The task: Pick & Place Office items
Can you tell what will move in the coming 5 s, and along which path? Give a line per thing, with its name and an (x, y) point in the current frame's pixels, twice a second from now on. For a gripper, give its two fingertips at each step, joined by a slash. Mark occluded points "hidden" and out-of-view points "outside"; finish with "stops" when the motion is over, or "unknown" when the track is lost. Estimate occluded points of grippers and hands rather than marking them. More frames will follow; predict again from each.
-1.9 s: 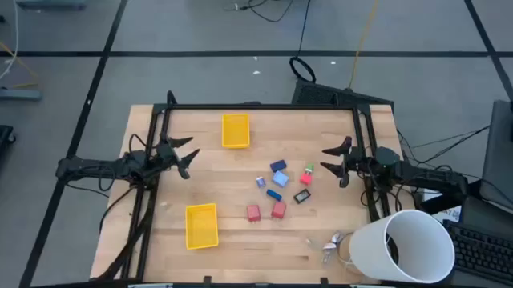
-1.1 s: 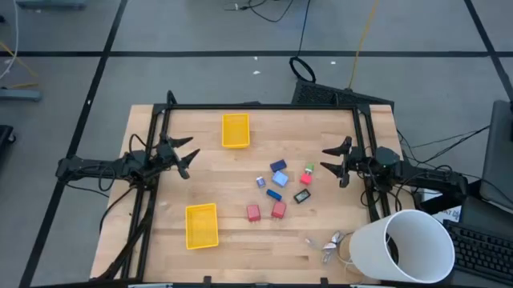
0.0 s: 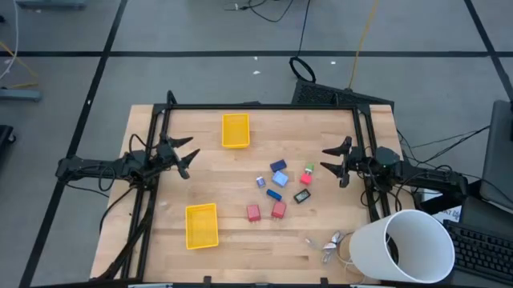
small green charger: (309, 168) (309, 168) (309, 168) (309, 168) (310, 168) (310, 168) (310, 169) (306, 166) (300, 162) (295, 158) (284, 159)
robot's right gripper: (320, 165)/(321, 155) (320, 165)/(321, 155) (320, 164)/(321, 154) (322, 156)/(323, 148) (312, 164)/(318, 151) (307, 168)/(312, 155) (305, 176)/(309, 162) (305, 173)/(308, 163) (298, 165)/(301, 155) (291, 164)/(293, 152) (286, 166)/(287, 153)

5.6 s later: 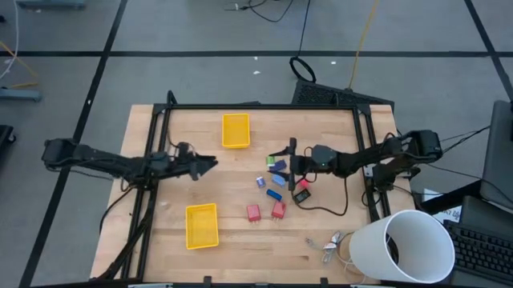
small green charger: (270, 162) (268, 164) (267, 166) (267, 166) (267, 164) (263, 159) (252, 148) (242, 136) (231, 125) hidden hidden
robot's left gripper: (217, 158)/(220, 163) (254, 162)/(259, 172) (268, 164)/(275, 173) (271, 164)/(276, 171) (272, 162)/(275, 166) (268, 155)/(270, 159) (243, 134)/(248, 139) (233, 126)/(238, 130) (234, 121)/(239, 124) (237, 120)/(243, 123) (237, 117)/(243, 120)
robot's right gripper: (267, 170)/(268, 157) (265, 173)/(265, 159) (265, 176)/(265, 162) (265, 176)/(265, 162) (265, 175)/(265, 161) (267, 171)/(269, 156) (284, 165)/(286, 150) (286, 161)/(289, 147) stops

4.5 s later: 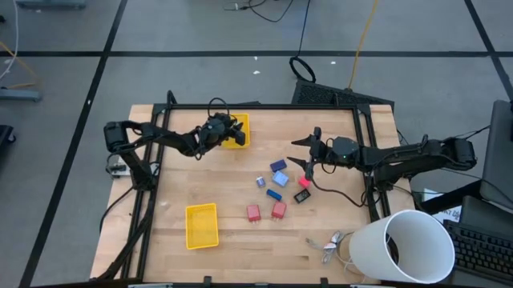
pink cube charger: (304, 182) (304, 182) (304, 183) (305, 183) (305, 184) (304, 183) (300, 175) (286, 167) (276, 166) stops
robot's left gripper: (237, 120)/(243, 123) (237, 117)/(243, 120) (234, 115)/(242, 122) (235, 117)/(243, 125) (235, 118)/(243, 125) (235, 118)/(243, 125) (237, 119)/(245, 126) (244, 129)/(249, 138) (250, 145)/(253, 157) (257, 168)/(256, 183) (266, 161)/(268, 175)
robot's right gripper: (287, 156)/(290, 143) (287, 159)/(290, 146) (299, 182)/(304, 170) (302, 187)/(307, 176) (302, 189)/(304, 180) (302, 187)/(304, 180) (298, 176)/(300, 169) (283, 172)/(284, 165) (273, 169)/(273, 161) (276, 175)/(274, 166) (276, 175)/(274, 166)

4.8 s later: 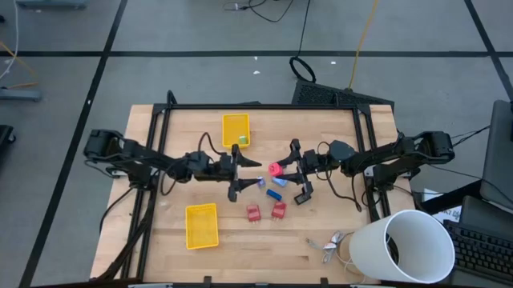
pink cube charger: (276, 169) (276, 170) (277, 173) (276, 172) (276, 171) (276, 170) (276, 162) (277, 148) stops
robot's left gripper: (262, 165)/(262, 179) (276, 162)/(277, 177) (278, 164)/(278, 179) (277, 159)/(278, 174) (275, 164)/(275, 180) (273, 165)/(273, 181) (272, 158)/(274, 173) (272, 154)/(275, 169) (270, 146)/(275, 161) (272, 145)/(276, 159) (277, 142)/(281, 156)
robot's right gripper: (276, 175)/(274, 166) (277, 176)/(274, 166) (277, 178)/(275, 169) (275, 173)/(273, 164) (276, 176)/(274, 168) (277, 175)/(274, 168) (276, 165)/(274, 157) (277, 153)/(276, 145) stops

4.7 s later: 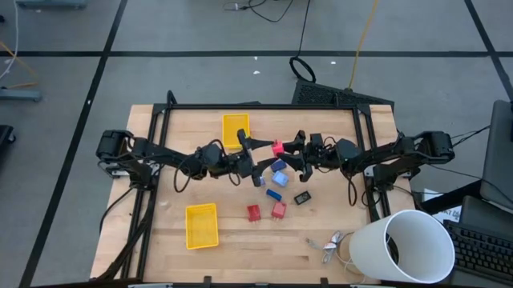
pink cube charger: (277, 148) (275, 148) (272, 149) (264, 146) (241, 133) (230, 127) stops
robot's left gripper: (275, 143)/(279, 157) (277, 142)/(280, 154) (274, 143)/(277, 152) (263, 139)/(266, 149) (236, 128)/(241, 136) (227, 127)/(233, 132) (233, 131)/(239, 136) (232, 130)/(240, 137) (237, 127)/(243, 135) stops
robot's right gripper: (277, 152)/(277, 145) (277, 154)/(276, 147) (275, 157)/(275, 148) (278, 158)/(278, 148) (294, 161)/(295, 151) (295, 163)/(296, 152) (295, 163)/(295, 153) (295, 163)/(295, 153) (291, 165)/(292, 156) (286, 187)/(287, 178) (282, 187)/(285, 173)

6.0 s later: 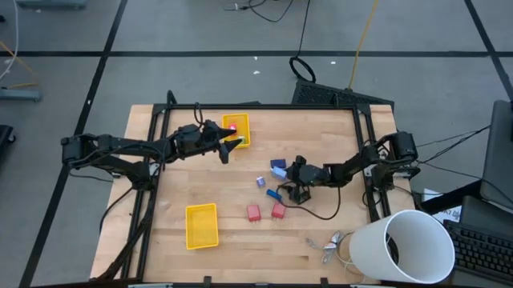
light blue charger: (279, 174) (278, 173) (278, 172) (278, 172) (279, 171) (281, 169) (292, 159) (299, 159) (296, 166) (292, 172) (289, 176)
robot's left gripper: (236, 131)/(242, 140) (236, 131)/(242, 140) (236, 131)/(242, 140) (236, 131)/(242, 140) (236, 131)/(242, 140) (236, 131)/(242, 140) (236, 131)/(242, 140) (237, 132)/(243, 140) (246, 155)/(246, 170) (262, 159)/(262, 174) (281, 168)/(280, 183)
robot's right gripper: (278, 185)/(281, 172) (277, 178)/(281, 167) (277, 177)/(281, 168) (277, 178)/(279, 170) (277, 177)/(279, 171) (277, 177)/(278, 171) (289, 165)/(291, 158) (301, 161)/(302, 154) (294, 173)/(293, 167) (287, 176)/(286, 169) (288, 180)/(287, 174)

